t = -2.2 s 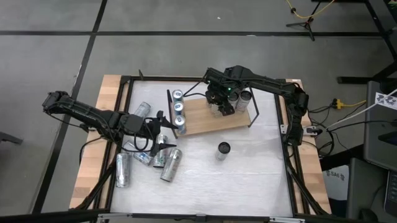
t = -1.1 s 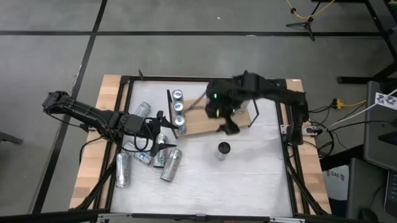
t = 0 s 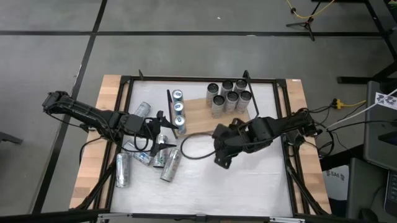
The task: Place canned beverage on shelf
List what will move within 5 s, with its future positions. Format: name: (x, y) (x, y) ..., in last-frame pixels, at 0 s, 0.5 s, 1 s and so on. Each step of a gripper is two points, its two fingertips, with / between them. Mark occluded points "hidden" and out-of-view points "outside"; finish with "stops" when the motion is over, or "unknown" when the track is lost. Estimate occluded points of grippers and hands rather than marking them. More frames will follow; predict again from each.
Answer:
silver can with black lid: (171, 165) (171, 165) (171, 165) (171, 165) (171, 165) (171, 164) (171, 164) (169, 166) (167, 170) (166, 177) (155, 181)
robot's left gripper: (179, 129)/(177, 145) (177, 136)/(176, 150) (175, 142)/(175, 158) (165, 155)/(172, 167) (159, 170)/(169, 179) (161, 172)/(172, 180) (163, 172)/(173, 179) (162, 175)/(170, 181) (158, 180)/(166, 186) (154, 183)/(161, 188) (151, 184)/(159, 190)
robot's right gripper: (216, 151)/(223, 137) (215, 148)/(224, 135) (216, 148)/(223, 134) (216, 149)/(222, 134) (217, 149)/(221, 134) (218, 149)/(221, 133) (218, 149)/(221, 133) (219, 150)/(220, 133) (215, 157)/(212, 140) (207, 166)/(202, 150) (211, 172)/(205, 157)

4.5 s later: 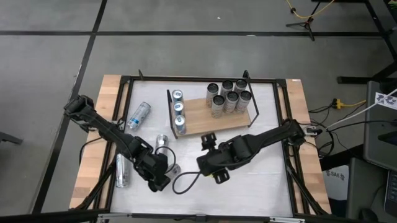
silver can with black lid: (166, 177) (155, 181) (143, 186) (134, 193) (136, 195) stops
robot's left gripper: (154, 183)/(161, 188) (151, 184)/(159, 190) (132, 189)/(142, 195) (123, 195)/(132, 203) (125, 196)/(133, 205) (126, 195)/(135, 204) (129, 194)/(138, 203) (128, 194)/(137, 203) (129, 193)/(138, 203) (131, 190)/(142, 201) (135, 183)/(148, 191)
robot's right gripper: (207, 166)/(202, 150) (211, 172)/(205, 157) stops

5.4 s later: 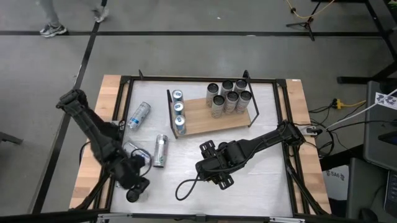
silver can with black lid: (137, 196) (137, 196) (137, 196) (137, 196) (137, 196) (137, 196) (137, 196) (138, 196) (139, 195) (147, 189) (165, 172)
robot's left gripper: (131, 184)/(143, 191) (133, 184)/(144, 190) (132, 183)/(142, 190) (127, 182)/(139, 192) (127, 188)/(140, 199) (129, 190)/(141, 200) (129, 191)/(141, 201) (130, 191)/(141, 200) (133, 191)/(141, 198) (144, 185)/(151, 193) (164, 170)/(168, 181)
robot's right gripper: (212, 174)/(205, 159) (212, 174)/(205, 159) (212, 174)/(205, 159) (212, 174)/(205, 159) (212, 174)/(205, 160) (212, 174)/(205, 160) (212, 174)/(205, 160) (212, 174)/(205, 159) (218, 169)/(211, 153) (226, 160)/(219, 144) (232, 153)/(227, 135)

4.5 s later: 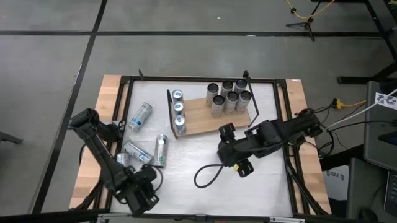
silver can with black lid: (147, 189) (165, 172) (184, 156) (197, 133) (199, 124) (199, 121) stops
robot's left gripper: (144, 185)/(151, 193) (164, 170)/(168, 181) (182, 151)/(184, 162) (191, 125)/(192, 135) (194, 110)/(195, 119) (194, 112)/(194, 121) (191, 114)/(191, 123) (194, 113)/(194, 124) (195, 112)/(196, 124) (192, 111)/(192, 123) (181, 98)/(183, 111)
robot's right gripper: (226, 160)/(219, 144) (232, 153)/(227, 135) (235, 147)/(231, 130) (240, 143)/(239, 126) (236, 136)/(236, 120) (228, 125)/(228, 111) (226, 127)/(226, 112) (222, 130)/(222, 116) (221, 131)/(221, 117) (215, 127)/(215, 113) (208, 122)/(208, 108)

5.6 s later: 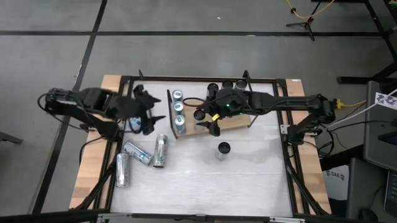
silver can with black lid: (199, 120) (199, 120) (199, 120) (199, 120) (199, 120) (210, 120) (214, 121) (225, 121) (222, 119) (220, 119) (219, 119)
robot's left gripper: (161, 101)/(166, 115) (167, 112)/(171, 125) stops
robot's right gripper: (196, 124)/(197, 109) (197, 124)/(197, 110) (195, 125)/(196, 111) (196, 121)/(197, 107) (196, 122)/(197, 110) (206, 121)/(207, 111) (211, 121)/(213, 111) (221, 121)/(222, 111) (219, 121)/(220, 111) (219, 117)/(221, 107) (215, 117)/(217, 108)

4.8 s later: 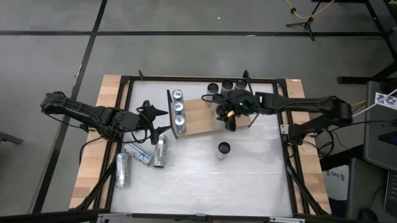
robot's right gripper: (217, 118)/(219, 108) (215, 118)/(217, 108) (215, 118)/(217, 108) (215, 118)/(217, 108) (214, 119)/(217, 106) (214, 119)/(216, 105) (214, 119)/(216, 105) (216, 137)/(214, 121) (219, 144)/(218, 128) (222, 155)/(219, 140) (224, 160)/(220, 144)

